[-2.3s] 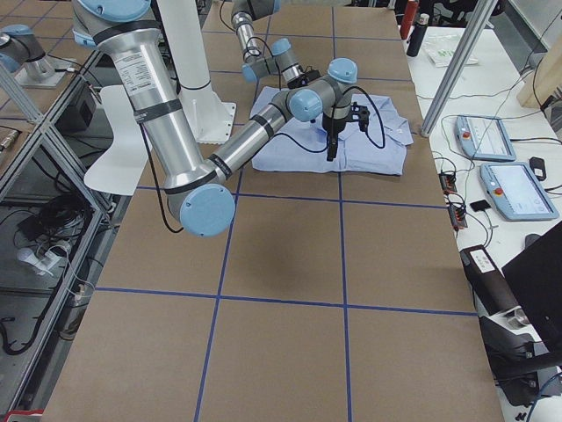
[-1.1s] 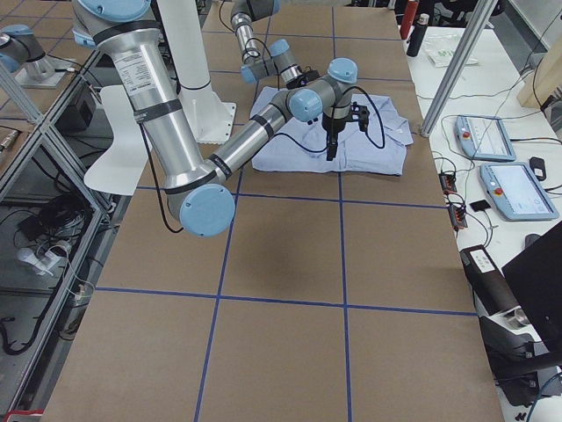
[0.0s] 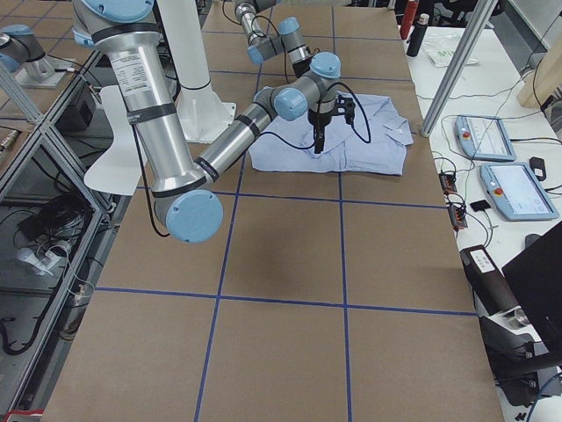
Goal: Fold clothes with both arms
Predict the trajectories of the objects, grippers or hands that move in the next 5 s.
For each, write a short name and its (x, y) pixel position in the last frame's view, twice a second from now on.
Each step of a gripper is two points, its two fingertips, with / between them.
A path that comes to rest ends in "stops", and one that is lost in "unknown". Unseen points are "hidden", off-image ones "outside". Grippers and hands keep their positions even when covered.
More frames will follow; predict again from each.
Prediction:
robot's left gripper: (322, 90)/(313, 97) (319, 66)/(312, 73) (312, 57)/(307, 65) (310, 53)/(304, 61) stops
robot's right gripper: (313, 133)/(314, 153) (301, 133)/(301, 153) (290, 131)/(290, 151) (280, 132)/(280, 151) (273, 138)/(273, 156) (267, 147)/(267, 164) (261, 153)/(260, 168) (258, 158)/(257, 171) (256, 161)/(256, 172) (255, 164)/(255, 169) (255, 166)/(255, 166)

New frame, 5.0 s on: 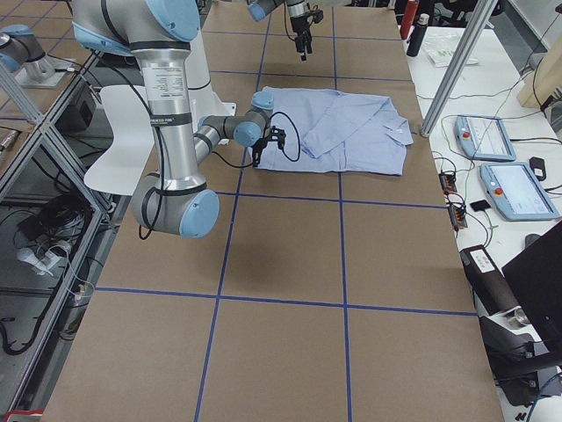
robot's left gripper: (310, 54)/(305, 61) (306, 58)/(302, 65) (285, 71)/(283, 79) (277, 78)/(276, 87) (273, 83)/(273, 89) (268, 86)/(268, 91) stops
robot's right gripper: (255, 166)/(255, 166) (254, 160)/(254, 160) (256, 151)/(256, 152) (258, 146)/(258, 147) stops

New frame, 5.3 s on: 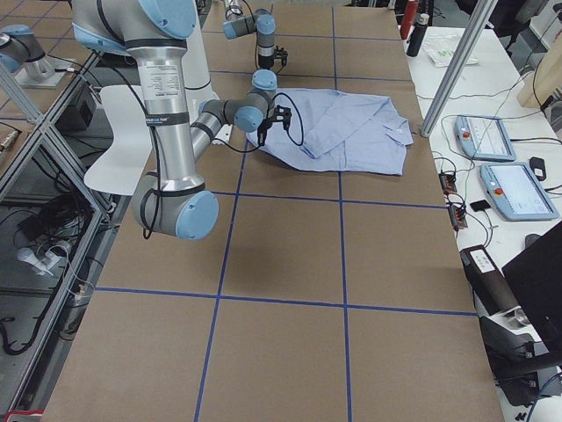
light blue shirt: (332, 129) (332, 129) (332, 129) (327, 127) (320, 123) (313, 120) (313, 121) (315, 122) (324, 122) (332, 121) (335, 120)
robot's left gripper: (267, 86)/(266, 89) (267, 86)/(266, 89) (266, 88)/(266, 89) (264, 87)/(264, 87) (257, 76)/(257, 76) (243, 75)/(243, 75) (242, 75)/(242, 75) (260, 70)/(260, 70) (279, 62)/(279, 62) (289, 59)/(289, 59) (302, 56)/(302, 57)
robot's right gripper: (261, 145)/(261, 145) (261, 144)/(261, 145) (261, 144)/(261, 145) (262, 144)/(262, 145) (260, 140)/(259, 141) (248, 137)/(248, 137) (251, 139)/(251, 139) (272, 140)/(272, 140) (293, 132)/(293, 133) (313, 129)/(313, 129) (328, 125)/(328, 126)

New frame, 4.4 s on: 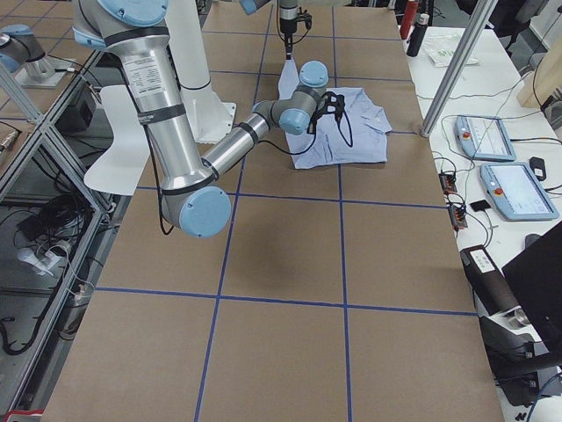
light blue shirt: (332, 121) (335, 120) (338, 119) (340, 119) (342, 119) stops
robot's left gripper: (288, 59)/(288, 59) (300, 57)/(300, 57) (313, 55)/(313, 55) (327, 53)/(327, 53) (339, 57)/(339, 57) (344, 62)/(345, 62) (349, 64)/(349, 64) stops
robot's right gripper: (311, 129)/(311, 129) (326, 126)/(326, 127) (340, 121)/(340, 122) (357, 119)/(357, 120) (369, 125)/(369, 126) (375, 129)/(375, 130) stops

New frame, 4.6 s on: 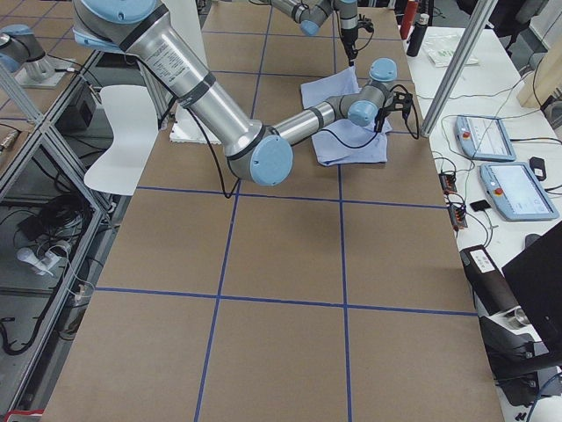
robot's left gripper: (351, 65)/(351, 65) (352, 67)/(352, 67) (352, 68)/(352, 68) (352, 65)/(356, 70) (354, 57)/(360, 65) stops
robot's right gripper: (379, 130)/(379, 131) (377, 134)/(376, 135) (376, 143)/(375, 143) (377, 140)/(375, 147) (372, 134)/(368, 152) (349, 144)/(345, 163) (327, 145)/(324, 162) (323, 148)/(320, 165) (323, 153)/(320, 168) (321, 162)/(321, 163) (311, 160)/(311, 161)

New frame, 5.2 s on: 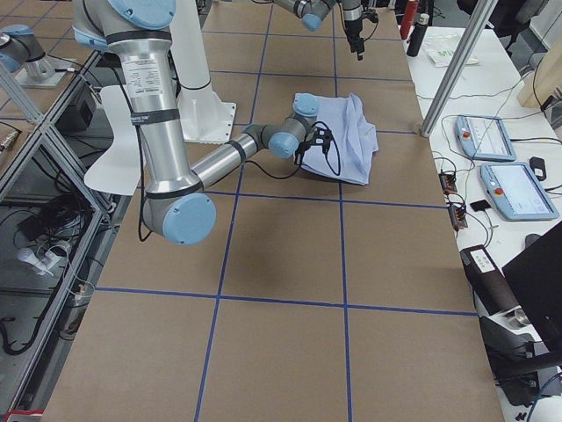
light blue shirt: (333, 137) (312, 148) (291, 159) (278, 165) stops
robot's left gripper: (354, 53)/(360, 60) (353, 52)/(360, 60) (352, 52)/(358, 60) (345, 57)/(350, 64) (312, 78)/(316, 84) (282, 97)/(287, 103) (279, 105)/(285, 111) (280, 107)/(285, 114) (281, 110)/(286, 116) stops
robot's right gripper: (302, 162)/(302, 162) (261, 165)/(260, 165) (227, 166)/(227, 166) (221, 158)/(219, 163) (251, 139)/(246, 157) (273, 128)/(267, 150) (276, 126)/(271, 147) stops

